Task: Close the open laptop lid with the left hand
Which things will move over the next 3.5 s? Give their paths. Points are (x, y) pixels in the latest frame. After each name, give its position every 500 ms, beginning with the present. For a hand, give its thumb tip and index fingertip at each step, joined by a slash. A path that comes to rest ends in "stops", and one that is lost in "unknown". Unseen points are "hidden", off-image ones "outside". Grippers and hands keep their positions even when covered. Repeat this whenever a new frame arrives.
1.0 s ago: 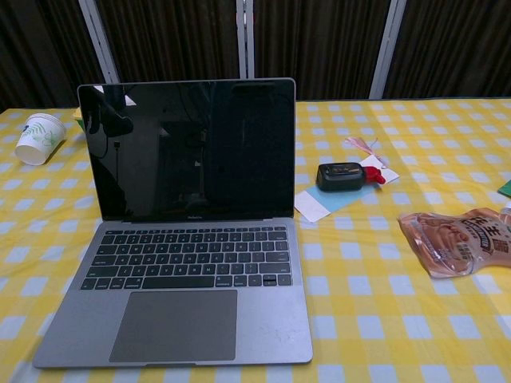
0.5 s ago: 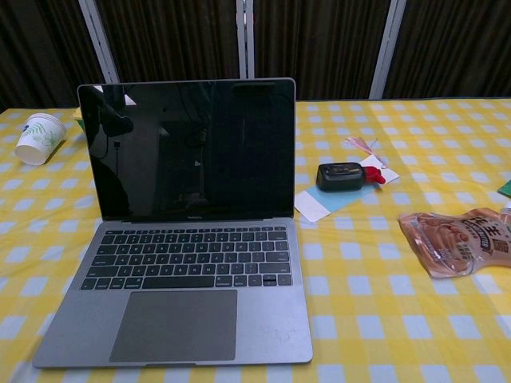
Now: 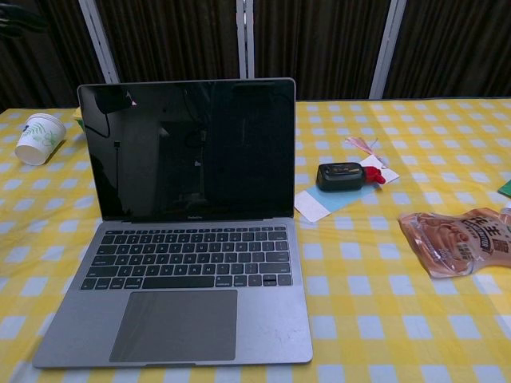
gray laptop: (185, 223) (185, 223) (184, 223) (182, 224) (178, 248) (176, 291) (177, 294) (183, 296)
left robot hand: (0, 44)/(49, 26) (106, 53)/(158, 56) (130, 64)/(165, 88) (117, 61)/(156, 98) (93, 95)/(138, 149) (88, 188)/(134, 237) (120, 250)/(157, 297) (129, 281)/(161, 326)

